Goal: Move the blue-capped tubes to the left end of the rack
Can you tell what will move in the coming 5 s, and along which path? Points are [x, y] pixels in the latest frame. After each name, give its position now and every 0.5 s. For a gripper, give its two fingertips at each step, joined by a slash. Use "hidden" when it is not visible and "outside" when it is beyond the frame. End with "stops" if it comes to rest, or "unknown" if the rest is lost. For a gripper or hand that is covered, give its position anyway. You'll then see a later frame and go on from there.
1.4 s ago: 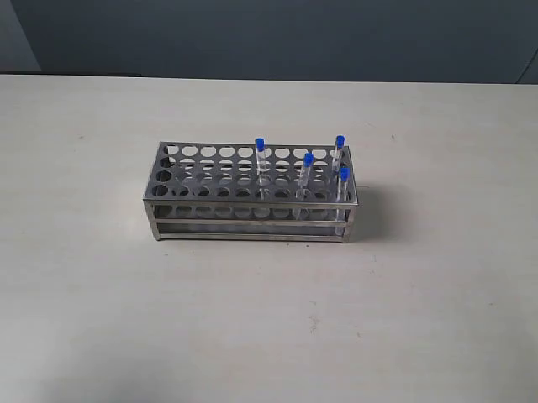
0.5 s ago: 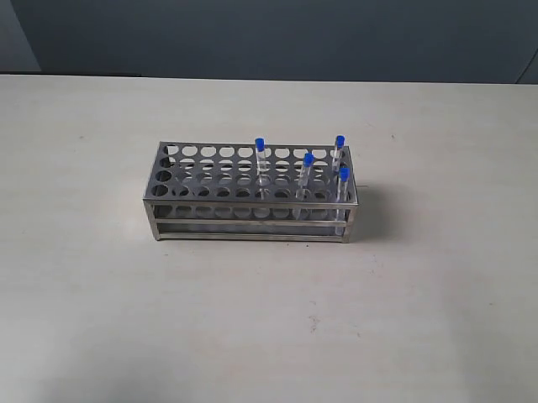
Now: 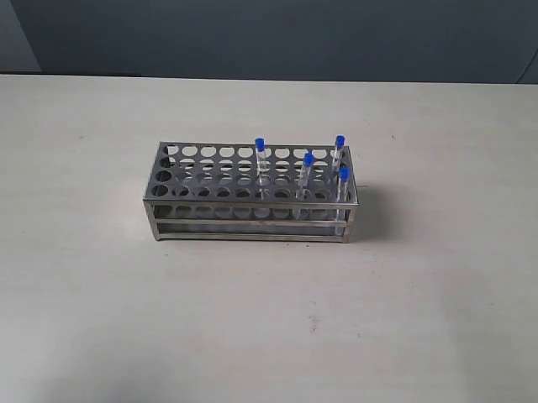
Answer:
blue-capped test tube: [341, 201] [341, 201] [341, 201] [341, 201] [341, 201] [344, 163] [290, 111] [191, 115] [171, 142] [173, 157] [174, 165]
robot's right gripper: outside outside [357, 146]/[365, 141] [315, 167]/[344, 149] [319, 183]/[342, 169] [332, 146]/[342, 141] [284, 78]/[295, 73] [164, 92]/[173, 86] [151, 117]/[159, 112] [144, 143]/[162, 132] [163, 120]/[189, 105]

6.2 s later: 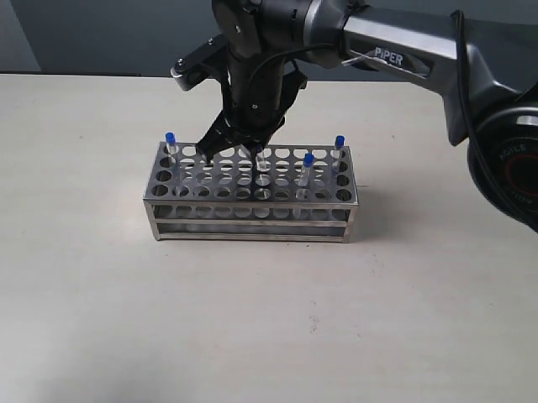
blue-capped test tube: [262, 170] [253, 131] [200, 124] [167, 143] [164, 155] [167, 171] [168, 177] stops
robot's right gripper: [248, 159]/[257, 152] [244, 119]/[253, 112] [154, 90]/[165, 84] [154, 124]/[163, 117] [138, 140]/[147, 135] [143, 158]/[152, 152] [139, 163]/[165, 146] [210, 127]/[233, 103] [284, 156]/[309, 136] [288, 170]/[312, 150] [296, 164]/[301, 160]

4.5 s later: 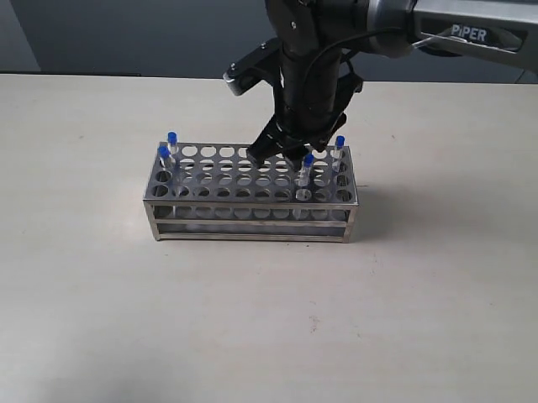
blue-capped test tube: [303, 186] [303, 186] [302, 176] [302, 160] [275, 129] [194, 130] [168, 159] [162, 165] [163, 175] [167, 186] [169, 187]
robot's right gripper: [288, 170]/[312, 150] [296, 164]/[301, 160] [289, 174]/[314, 157] [292, 167]/[301, 161] [279, 105]/[289, 98] [168, 115]/[177, 106] [154, 145]/[163, 137] [142, 156]/[151, 148] [144, 163]/[153, 155] [147, 175]/[160, 163] [154, 162]/[174, 145]

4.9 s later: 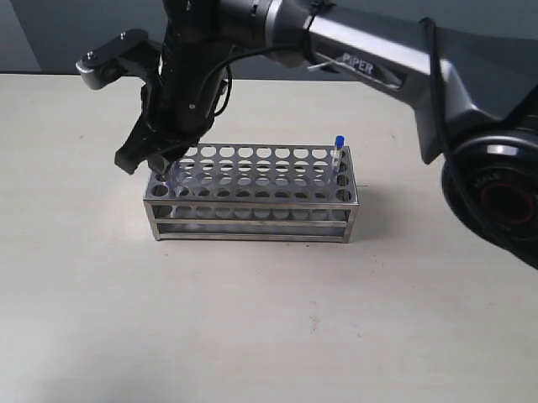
blue-capped test tube: [335, 165] [335, 165] [335, 165] [335, 165] [335, 165] [335, 164] [338, 119] [280, 117] [196, 153] [173, 166] [166, 172]
robot's right gripper: [149, 176]/[169, 159] [255, 105]/[277, 92] [316, 134]/[337, 122] [330, 167]/[351, 159] [326, 162]/[346, 153] [328, 155]/[337, 151] [334, 108]/[344, 104] [259, 109]/[269, 104] [177, 144]/[186, 138] [161, 157]/[170, 150] [156, 170]/[165, 164]

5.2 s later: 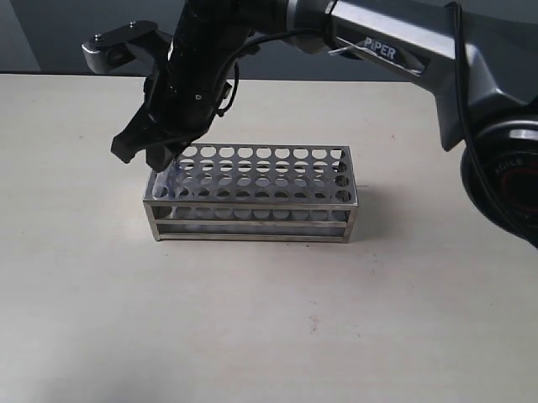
blue-capped test tube: [163, 174] [160, 177] [157, 181] [157, 188] [159, 192] [160, 193] [160, 194] [160, 195] [161, 198] stops
robot's right gripper: [147, 169]/[156, 162] [141, 179]/[150, 173] [134, 179]/[141, 172] [120, 181]/[127, 173] [126, 179]/[133, 172] [134, 182]/[140, 174] [133, 196]/[146, 182] [132, 196]/[145, 182] [140, 183]/[147, 175] [135, 183]/[150, 166] [151, 150]/[166, 134]

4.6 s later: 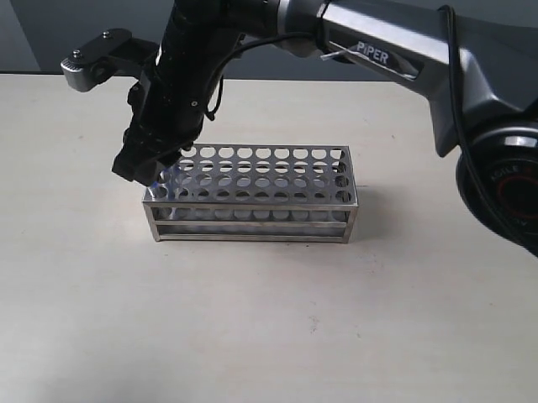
robot's right gripper: [134, 184]/[149, 166] [162, 122]/[172, 110] outside outside outside outside outside stops

